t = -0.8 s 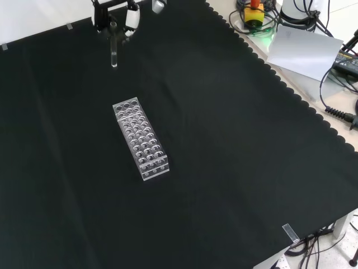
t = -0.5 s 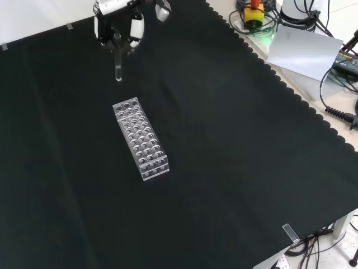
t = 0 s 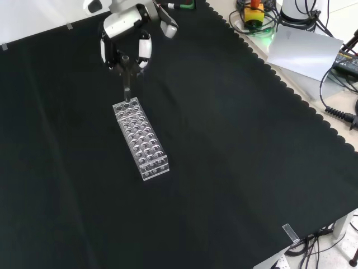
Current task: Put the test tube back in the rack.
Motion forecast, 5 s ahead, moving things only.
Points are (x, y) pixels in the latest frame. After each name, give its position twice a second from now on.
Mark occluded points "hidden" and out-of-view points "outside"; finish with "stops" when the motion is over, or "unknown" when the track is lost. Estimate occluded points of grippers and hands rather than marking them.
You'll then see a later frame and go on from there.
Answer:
clear glass test tube: (126, 80) (127, 90) (127, 100) (128, 109) (130, 109) (132, 110) (134, 113) (135, 115) (134, 117) (136, 122) (138, 128)
robot's hand: (130, 67) (134, 83) (133, 92) (130, 97) (130, 96) (135, 99) (137, 102) (137, 104) (136, 106) (137, 112) (139, 117)

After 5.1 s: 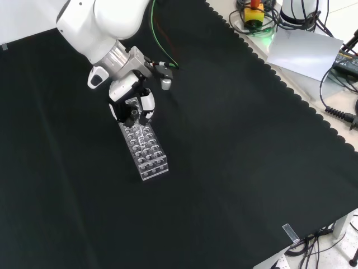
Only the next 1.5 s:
robot's hand: (141, 119) (143, 121) (133, 121) (129, 106)

